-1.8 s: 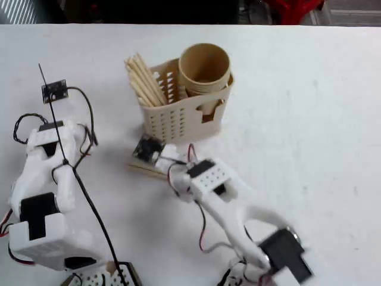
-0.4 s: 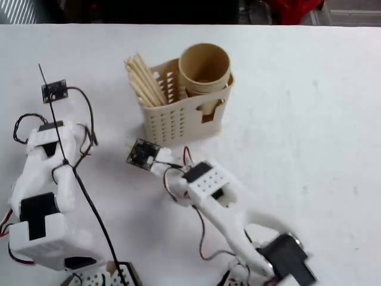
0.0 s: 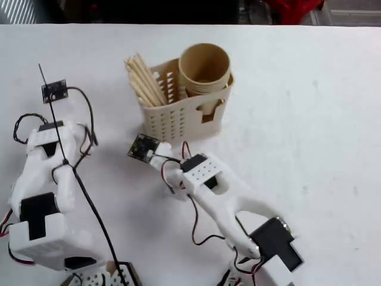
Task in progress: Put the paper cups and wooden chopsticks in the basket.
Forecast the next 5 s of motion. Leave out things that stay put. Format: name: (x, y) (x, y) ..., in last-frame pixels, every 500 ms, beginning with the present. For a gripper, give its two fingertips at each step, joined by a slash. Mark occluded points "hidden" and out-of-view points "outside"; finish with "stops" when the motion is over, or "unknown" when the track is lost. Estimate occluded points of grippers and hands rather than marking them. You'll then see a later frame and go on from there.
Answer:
wooden chopstick: (177, 170) (177, 169) (163, 139) (148, 70) (149, 47) (156, 59) (160, 74) (164, 89) stops
right gripper: (173, 172)/(176, 167) (172, 170)/(176, 166) (163, 147)/(167, 142) (147, 75)/(155, 70) (144, 47)/(152, 44) (154, 70)/(161, 66) (160, 116)/(169, 107) (167, 162)/(176, 149) (169, 170)/(178, 157) (172, 178)/(180, 165) (174, 183)/(181, 170)

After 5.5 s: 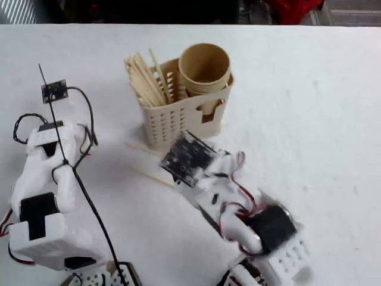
wooden chopstick: (180, 187) (179, 186) (177, 183) hidden (151, 103) (136, 45) (135, 49) (144, 71) (153, 94) stops
right gripper: (173, 173)/(182, 160) (171, 182)/(178, 170) (170, 182)/(174, 176) (168, 176)/(172, 171) (148, 107)/(155, 101) (130, 41)/(137, 37) (134, 39)/(148, 29) (151, 105)/(163, 92) (168, 170)/(177, 155) (173, 165)/(179, 156) (175, 170)/(178, 164)

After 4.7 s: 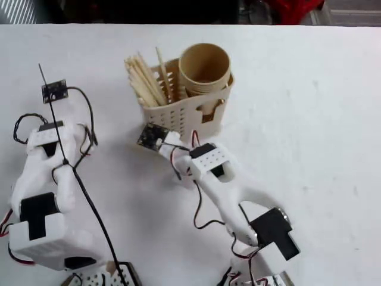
wooden chopstick: (180, 160) hidden hidden hidden hidden hidden (165, 99) (144, 30) (145, 46) (152, 79) (154, 92)
right gripper: (175, 163)/(179, 156) (174, 175)/(178, 169) (174, 187)/(176, 182) (161, 187)/(163, 181) (153, 184)/(155, 179) (159, 168)/(162, 163) (153, 95)/(159, 90) (136, 20)/(146, 14) (150, 49)/(162, 43) (181, 122)/(194, 115) (209, 161)/(220, 155)

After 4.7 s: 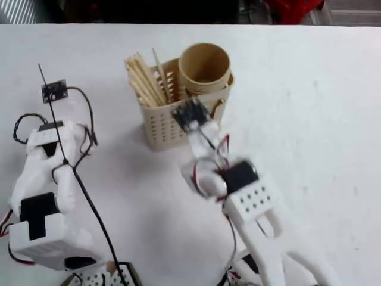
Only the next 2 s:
left gripper: (73, 139)/(81, 138) (73, 150)/(80, 148) (73, 160)/(80, 158) (77, 171)/(84, 169) (79, 175)/(85, 173)
right gripper: (194, 151)/(207, 144) (219, 167)/(228, 162) (244, 184)/(250, 180) (244, 194)/(250, 191) (244, 198)/(250, 195)

